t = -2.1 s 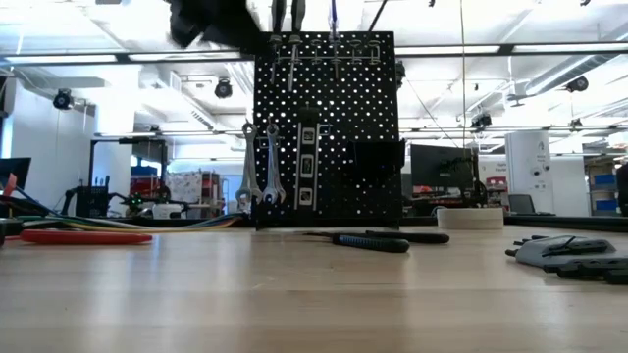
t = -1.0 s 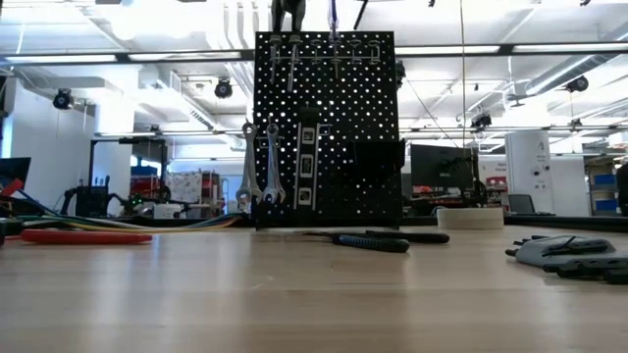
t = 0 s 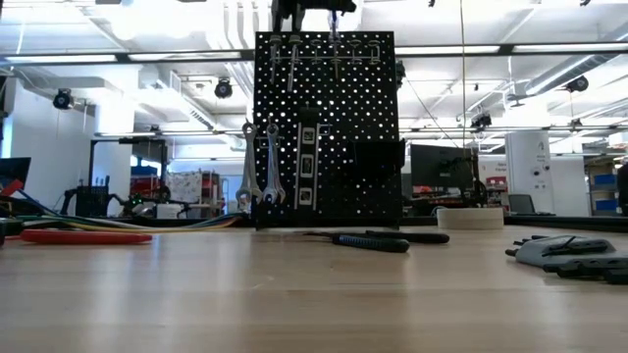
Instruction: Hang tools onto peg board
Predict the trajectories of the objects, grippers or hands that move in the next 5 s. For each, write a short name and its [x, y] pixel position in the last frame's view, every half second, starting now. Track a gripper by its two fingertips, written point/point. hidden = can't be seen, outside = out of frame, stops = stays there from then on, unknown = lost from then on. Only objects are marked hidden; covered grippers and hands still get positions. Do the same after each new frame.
blue and black T-handle hex key: [344, 6] hidden hidden hidden hidden [370, 1] [374, 4] [375, 9] [376, 15] [376, 24] [375, 37]
robot's left gripper: [352, 8]/outside outside outside outside outside outside [351, 47]/[358, 43] [349, 73]/[355, 68] [322, 109]/[327, 102] [325, 102]/[330, 95] [327, 98]/[332, 91]
robot's right gripper: outside outside outside outside outside outside outside outside outside [374, 1]/[374, 1] [371, 23]/[372, 25]

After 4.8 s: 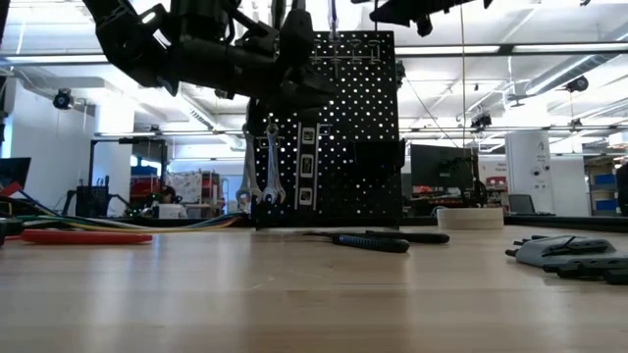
blue and black T-handle hex key: [376, 31] [375, 45] [374, 53] stops
robot's left gripper: [327, 98]/[332, 90] [327, 99]/[332, 92] [325, 93]/[330, 87] [279, 114]/[283, 107] [244, 146]/[248, 140] [238, 181]/[243, 176] [243, 237]/[250, 235] [253, 207]/[260, 204] [206, 190]/[210, 187] [119, 213]/[120, 211] [87, 195]/[84, 195]
robot's right gripper: [371, 19]/[371, 19] [372, 15]/[376, 21] outside [425, 35]/[422, 50] [441, 110]/[438, 124] [438, 138]/[435, 154] [436, 187]/[432, 201] [401, 231]/[403, 240] [423, 219]/[422, 228] [441, 194]/[438, 203] [448, 189]/[445, 198]

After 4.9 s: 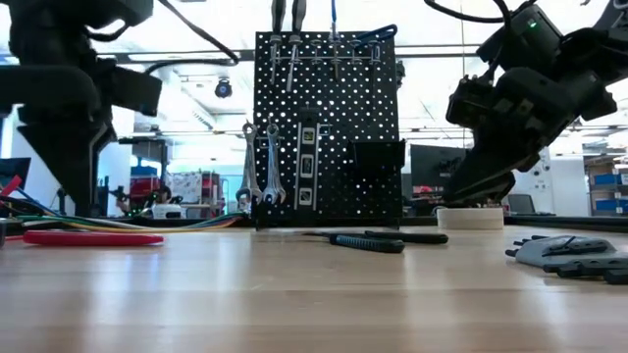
tape measure with strap: [2, 232] [2, 232] [2, 232] [2, 232] hidden hidden [295, 174] [343, 146] [350, 127] [322, 158] [319, 157]
robot's left gripper: [87, 203]/[84, 203] outside outside outside [53, 185]/[53, 185] [176, 107]/[176, 107] [274, 101]/[274, 101] [320, 108]/[320, 108] [324, 93]/[324, 93] [326, 121]/[326, 121] [319, 108]/[319, 108]
robot's right gripper: [449, 189]/[445, 198] [453, 192]/[449, 202] [452, 191]/[449, 200] [452, 190]/[448, 199] [434, 160]/[430, 171] [410, 81]/[401, 99] [359, 46]/[356, 68] [384, 76]/[380, 94] [399, 98]/[394, 114] [408, 119]/[404, 133] [435, 152]/[431, 163]

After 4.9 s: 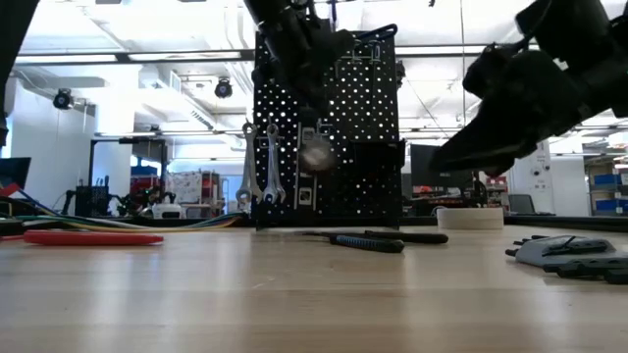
tape measure with strap: [319, 157] [318, 158] [318, 160] [317, 161] [310, 159] [315, 159] [318, 162] [321, 166] [331, 172] [341, 178] [341, 178]
robot's left gripper: [319, 109]/[319, 109] [317, 110]/[317, 110] [315, 113]/[315, 113] [317, 114]/[317, 114] [318, 112]/[318, 112] [320, 111]/[320, 111] [318, 117]/[318, 117] [320, 117]/[320, 117] [317, 120]/[317, 120] [318, 102]/[324, 99] [283, 32]/[290, 30]
robot's right gripper: [434, 158]/[430, 168] [442, 148]/[437, 159] [442, 147]/[437, 159] [442, 148]/[437, 160] [442, 148]/[437, 160] [443, 152]/[439, 163] [445, 155]/[441, 167] [445, 155]/[441, 167] [445, 154]/[440, 166] [446, 154]/[441, 166] [460, 155]/[451, 171]

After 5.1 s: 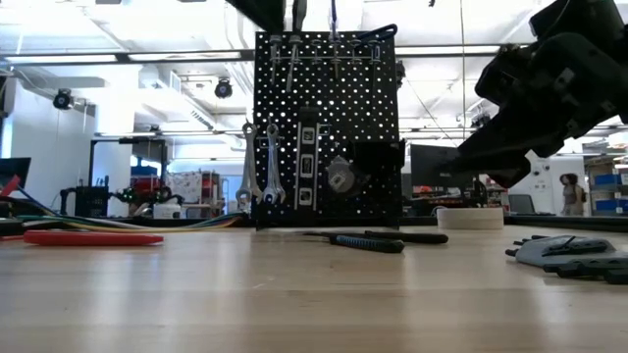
tape measure with strap: [344, 177] [330, 179] [325, 179] [339, 179] [339, 179] [332, 179] stops
black-handled pliers: [374, 240] [374, 240] [374, 240] [374, 240] [376, 240] [389, 235] [396, 135] [400, 103] [398, 85] [401, 77] [397, 79]
robot's left gripper: [273, 33]/[280, 31] [255, 101]/[261, 97] [240, 141]/[245, 135] [220, 174]/[224, 168] [222, 206]/[228, 201] [226, 218]/[232, 213] [244, 190]/[249, 184] [281, 126]/[288, 113] [357, 138]/[376, 115] [382, 119]/[397, 97] [391, 108]/[405, 86]
robot's right gripper: [460, 152]/[451, 168] [439, 150]/[435, 165] [413, 192]/[414, 197] [392, 242]/[395, 246] [400, 257]/[401, 257] [401, 242]/[402, 242] [408, 133]/[409, 133] [415, 101]/[416, 101] [413, 82]/[415, 82] [418, 74]/[421, 74] [419, 72]/[422, 72]

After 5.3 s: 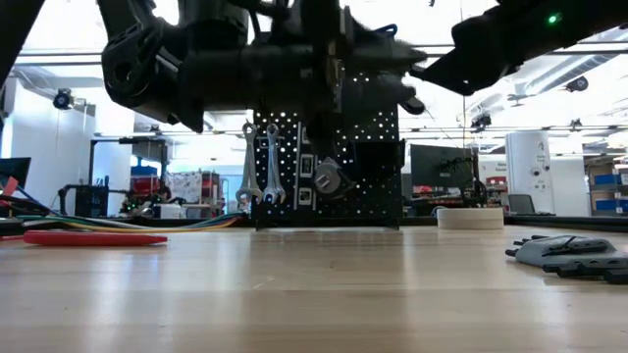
black-handled pliers: [394, 80] [384, 119] [408, 221] [414, 230] [414, 230] [407, 230] [406, 230] [406, 230] [401, 230] stops
robot's left gripper: [409, 92]/[418, 63] [393, 109]/[404, 86] [396, 139]/[406, 123] [378, 177]/[389, 166] [288, 168]/[296, 157] [283, 182]/[291, 174] [281, 205]/[290, 200] [268, 206]/[276, 201] [241, 197]/[246, 190] [276, 161]/[282, 154] [291, 156]/[298, 151]
robot's right gripper: [425, 74]/[428, 72] [425, 70]/[425, 69] [428, 65]/[428, 65] [441, 132]/[441, 132] [437, 207]/[443, 203] [413, 243]/[418, 240] [440, 252]/[443, 253] [428, 176]/[430, 178] [417, 219]/[418, 219] [424, 209]/[424, 209] [433, 183]/[434, 183]

